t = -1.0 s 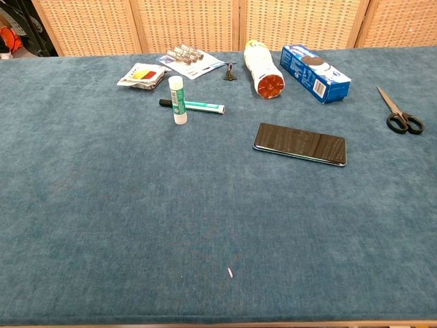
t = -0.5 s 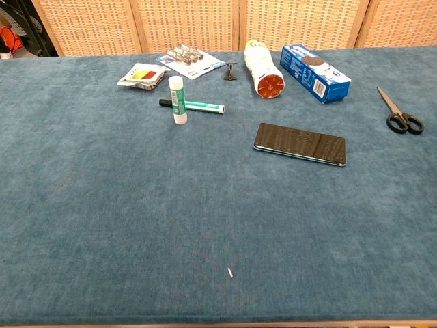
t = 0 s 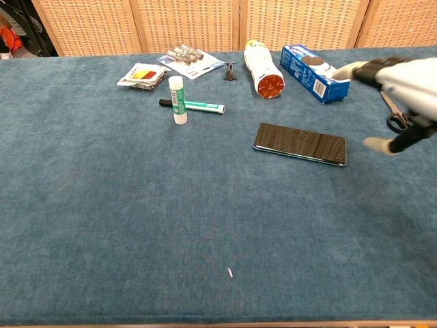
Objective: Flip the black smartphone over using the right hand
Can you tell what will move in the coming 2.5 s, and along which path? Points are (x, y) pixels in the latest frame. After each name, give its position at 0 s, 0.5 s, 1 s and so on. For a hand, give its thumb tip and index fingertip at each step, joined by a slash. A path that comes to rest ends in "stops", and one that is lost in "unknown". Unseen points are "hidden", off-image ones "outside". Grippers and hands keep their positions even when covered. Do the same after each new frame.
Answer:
smartphone with black screen and light blue back: (300, 144) (300, 144) (301, 140) (303, 131) (300, 141) (298, 144)
white five-fingered robot hand: (365, 141)/(335, 77) (302, 167)/(272, 117) (306, 159)/(280, 123) (312, 133)/(292, 125) (315, 113)/(300, 115) (353, 114)/(322, 40)

